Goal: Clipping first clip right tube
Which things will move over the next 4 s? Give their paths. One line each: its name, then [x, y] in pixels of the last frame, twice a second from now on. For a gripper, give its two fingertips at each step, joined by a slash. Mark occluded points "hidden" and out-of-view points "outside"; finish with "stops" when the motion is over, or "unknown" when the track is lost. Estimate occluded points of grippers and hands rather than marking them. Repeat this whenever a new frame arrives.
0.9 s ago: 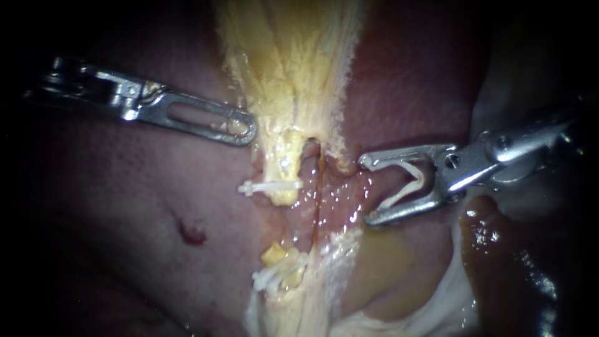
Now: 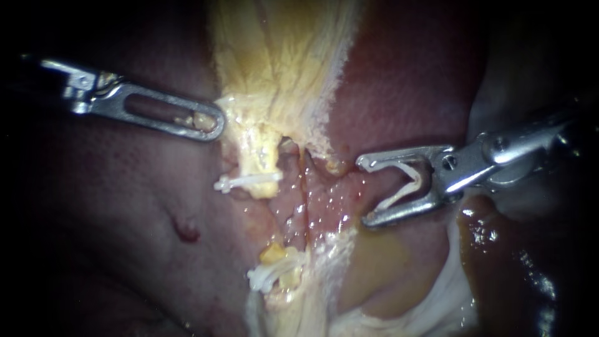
white surgical clip: [398, 184] [362, 208] [344, 219] [326, 229] [312, 241] [312, 255] [310, 262] [302, 264] [295, 256]
right gripper: [358, 161]/[364, 222] [326, 187]/[327, 242] [307, 201]/[311, 254] [288, 215]/[296, 265] [273, 229]/[284, 278] [271, 245]/[285, 293] [271, 256]/[283, 298] [266, 265]/[273, 287] [260, 260]/[262, 271]

